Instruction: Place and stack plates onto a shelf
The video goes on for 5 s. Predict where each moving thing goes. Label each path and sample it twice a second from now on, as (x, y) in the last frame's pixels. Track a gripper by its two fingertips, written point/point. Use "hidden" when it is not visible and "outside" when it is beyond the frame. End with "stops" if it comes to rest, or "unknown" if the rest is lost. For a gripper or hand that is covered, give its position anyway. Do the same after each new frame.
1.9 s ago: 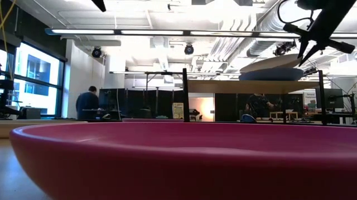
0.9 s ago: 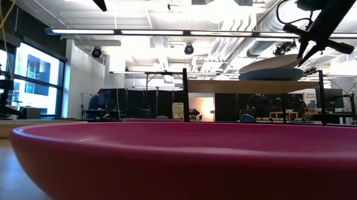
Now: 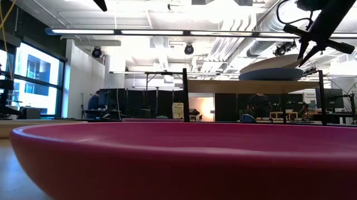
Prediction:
robot's left gripper: (106, 11)/(106, 11) (106, 11)/(106, 11) (106, 11)/(106, 11) (106, 11)/(106, 11) (106, 11)/(106, 11) (106, 11)/(106, 11) (106, 11)/(106, 11) (106, 11)/(106, 11) (107, 11)/(106, 11) (124, 2)/outside (134, 15)/(136, 14)
robot's right gripper: (297, 66)/(297, 66) (297, 67)/(297, 67) (295, 69)/(296, 69) (290, 67)/(299, 71) (295, 61)/(306, 66) (291, 62)/(302, 67) (284, 56)/(293, 62) (280, 49)/(289, 57) (273, 35)/(281, 46) (270, 28)/(277, 39) (269, 24)/(276, 36)

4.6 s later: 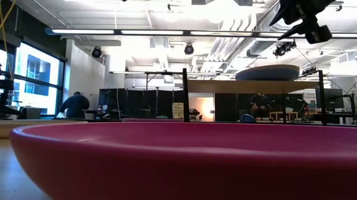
pink plate: (152, 122) (152, 122) (152, 122) (152, 122) (152, 122) (152, 122) (152, 122) (152, 122) (147, 118) (140, 101) (140, 82)
robot's left gripper: (126, 1)/outside (136, 23)/(137, 23) (130, 63)/(128, 63) (130, 88)/(126, 90) (134, 103)/(129, 106) (133, 116)/(128, 119) (133, 124)/(128, 128) (132, 126)/(131, 126) (133, 120)/(133, 120) (126, 106)/(126, 106) (124, 75)/(124, 75)
robot's right gripper: (271, 27)/(278, 38) (269, 24)/(276, 36) (271, 26)/(278, 38) (268, 32)/(276, 43) (267, 34)/(275, 45) (267, 34)/(275, 45) (267, 34)/(275, 45) (267, 34)/(275, 45) (267, 34)/(275, 45) (268, 34)/(275, 46) (264, 36)/(271, 47)

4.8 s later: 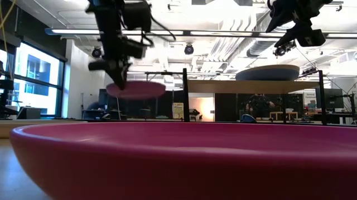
pink plate: (136, 90) (146, 71) (157, 52) (156, 42) (154, 36) (148, 46) (151, 51) (158, 47) (160, 46) (162, 45) (162, 44)
robot's left gripper: (124, 88)/(124, 88) (126, 61)/(126, 62) (131, 55)/(131, 56) (133, 37)/(132, 37) (111, 41)/(110, 41) (107, 51)/(106, 52) (111, 54)/(110, 54) (119, 50)/(118, 50) (121, 49)/(121, 49) (123, 48)/(122, 49) (126, 46)/(119, 50)
robot's right gripper: (268, 34)/(275, 46) (253, 21)/(258, 34) outside/(237, 13) outside/(225, 16) (209, 25)/(216, 40) (196, 38)/(204, 53) (194, 50)/(203, 63) (194, 51)/(203, 64) (197, 56)/(200, 61) (199, 59)/(199, 59) (199, 59)/(199, 59)

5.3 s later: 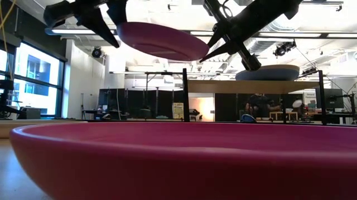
pink plate: (163, 41) (163, 36) (177, 28) (201, 26) (233, 34) (254, 43) (260, 53) (266, 63) (266, 65) (266, 67) (265, 68)
robot's left gripper: (130, 41)/(121, 47) (123, 34)/(113, 40) (115, 17)/(107, 20) (113, 9)/(108, 11) (115, 14)/(112, 16) (118, 22)/(116, 25) (118, 27)/(117, 30) stops
robot's right gripper: (199, 59)/(199, 59) (201, 51)/(201, 51) (209, 49)/(209, 49) (230, 39)/(230, 39) (258, 37)/(258, 37) (284, 47)/(284, 47) (295, 53)/(295, 53) (292, 62)/(292, 62) (292, 67)/(292, 67) (289, 66)/(295, 68) (284, 65)/(291, 68)

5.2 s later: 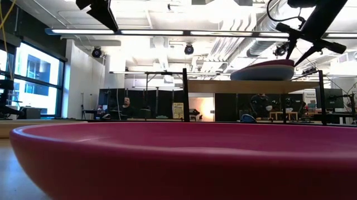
robot's left gripper: (118, 29)/(117, 31) (118, 29)/(117, 31) (117, 30)/(117, 31) (114, 33)/(115, 30) (107, 35)/(107, 30) (87, 44)/(86, 40) (66, 55)/(62, 51) (59, 52)/(54, 47) stops
robot's right gripper: (286, 64)/(294, 67) (289, 58)/(297, 62) (283, 49)/(290, 55) (271, 36)/(278, 43) (248, 33)/(255, 42) (244, 53)/(253, 64) (247, 74)/(258, 87) (252, 86)/(261, 95) (256, 103)/(264, 108) (256, 103)/(264, 108) (258, 119)/(266, 124)

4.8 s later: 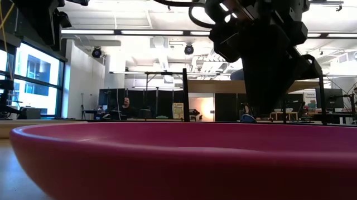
pink plate: (209, 164) (209, 164) (209, 164) (220, 160) (233, 123) (247, 66) (238, 33) (249, 27) (260, 36) (261, 49) (261, 55)
robot's left gripper: (58, 51)/(53, 46) (58, 51)/(53, 46) (59, 51)/(53, 46) (59, 51)/(54, 46) (61, 50)/(57, 45) (62, 50)/(57, 45) (62, 50)/(57, 45) (63, 50)/(59, 45) (66, 50)/(61, 46) (69, 50)/(64, 46) (70, 50)/(66, 47)
robot's right gripper: (256, 108)/(263, 113) (259, 125)/(266, 129) (265, 142)/(273, 145) (281, 143)/(281, 143) (283, 99)/(283, 99) (277, 58)/(277, 58) (268, 30)/(268, 30) (281, 26)/(281, 26) (294, 31)/(294, 31) (288, 44)/(288, 44) (287, 52)/(287, 52)

